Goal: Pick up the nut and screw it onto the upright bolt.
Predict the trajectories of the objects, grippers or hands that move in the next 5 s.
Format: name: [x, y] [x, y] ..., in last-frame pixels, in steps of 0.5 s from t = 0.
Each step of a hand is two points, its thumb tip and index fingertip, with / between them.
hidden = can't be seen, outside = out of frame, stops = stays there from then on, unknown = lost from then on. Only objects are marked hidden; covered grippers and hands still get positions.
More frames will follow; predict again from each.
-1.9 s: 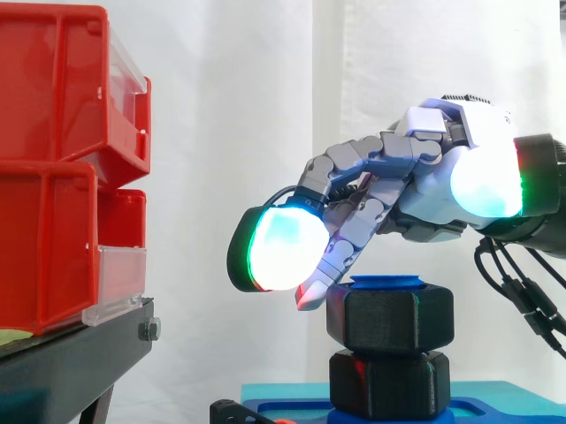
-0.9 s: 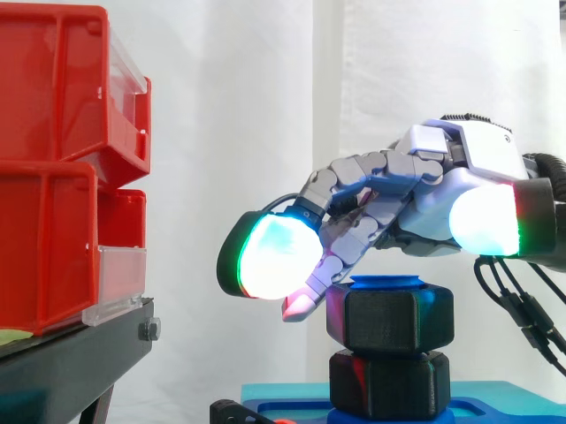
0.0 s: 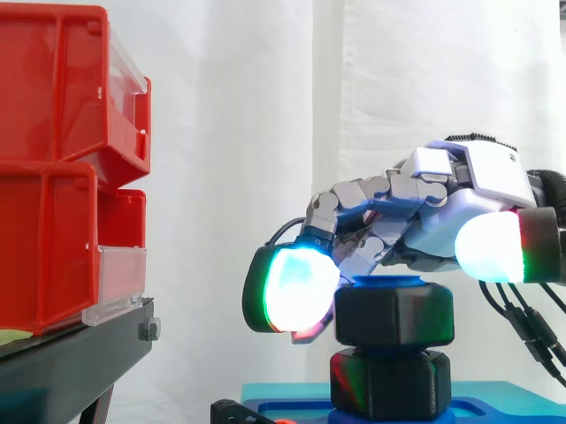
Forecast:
five-fingered robot hand: [463, 248]/[297, 322] [460, 243]/[331, 320] [457, 238]/[365, 317] [452, 221]/[380, 301] [440, 170]/[299, 234] [442, 175]/[269, 230] [452, 196]/[268, 248] [458, 205]/[273, 260] [465, 222]/[290, 283] [468, 232]/[299, 297] [469, 240]/[305, 308]

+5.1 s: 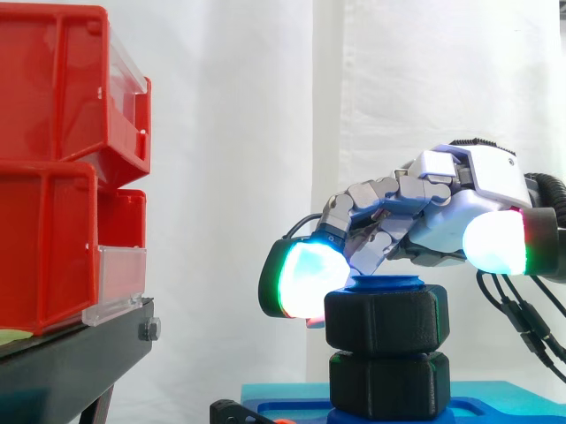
five-fingered robot hand: [470, 242]/[306, 310] [470, 242]/[335, 317] [471, 241]/[369, 319] [470, 234]/[380, 306] [469, 203]/[316, 261] [477, 193]/[294, 236] [475, 210]/[290, 254] [473, 226]/[287, 272] [471, 240]/[285, 288] [471, 243]/[288, 294] [467, 269]/[288, 321]

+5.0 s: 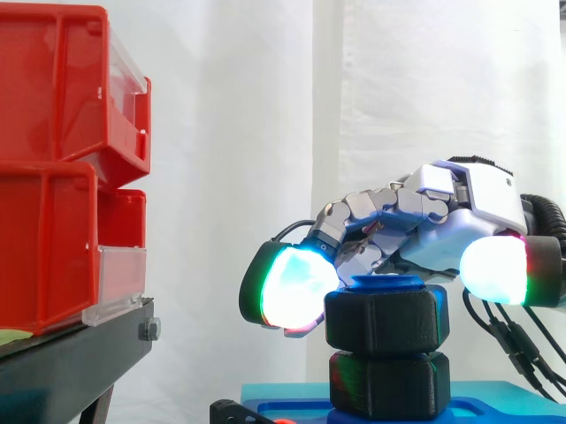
five-fingered robot hand: [467, 269]/[288, 321] [466, 275]/[318, 337] [463, 274]/[354, 341] [462, 269]/[376, 341] [463, 260]/[354, 328] [464, 251]/[323, 311] [466, 241]/[292, 295] [465, 246]/[311, 308] [465, 248]/[334, 320] [464, 248]/[350, 323] [464, 248]/[365, 329]

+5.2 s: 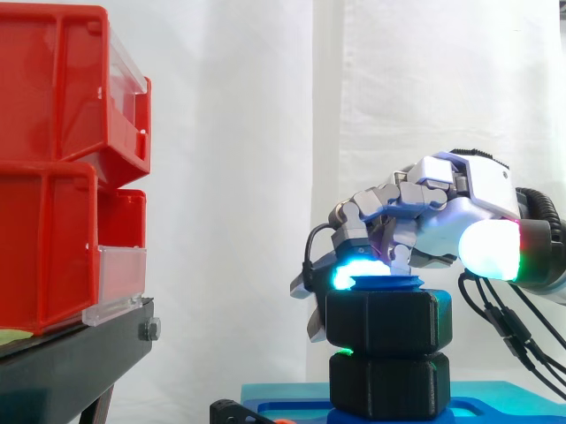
five-fingered robot hand: [465, 249]/[372, 333] [471, 235]/[316, 297] [475, 255]/[322, 324] [474, 261]/[360, 335] [473, 247]/[356, 314] [475, 228]/[306, 280] [478, 241]/[298, 290] [477, 258]/[312, 311] [477, 263]/[350, 330] [477, 256]/[342, 314] [479, 247]/[306, 291]

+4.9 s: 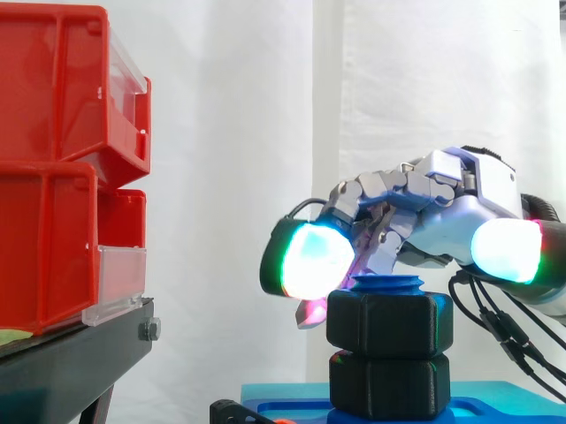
five-fingered robot hand: [478, 247]/[308, 291] [479, 245]/[301, 289] [478, 258]/[288, 303] [478, 271]/[296, 317] [481, 280]/[332, 336] [480, 276]/[369, 342] [484, 258]/[344, 302] [488, 239]/[319, 262] [492, 220]/[294, 222] [483, 240]/[296, 254] [475, 261]/[297, 286]

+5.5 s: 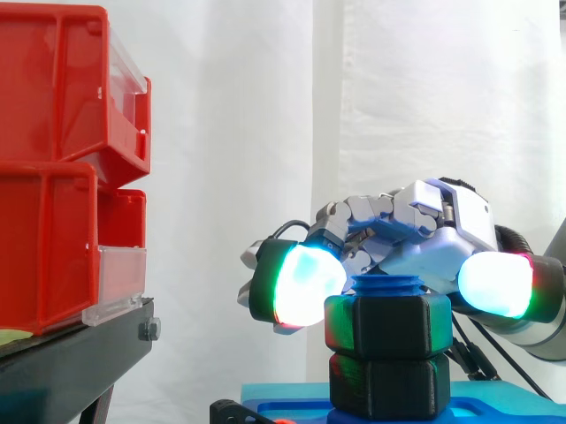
five-fingered robot hand: [466, 281]/[299, 318] [464, 283]/[323, 331] [463, 281]/[354, 339] [462, 259]/[346, 315] [463, 244]/[305, 286] [467, 258]/[314, 307] [471, 271]/[324, 327] [471, 275]/[352, 335] [471, 275]/[364, 340] [471, 267]/[337, 325] [471, 257]/[301, 305]

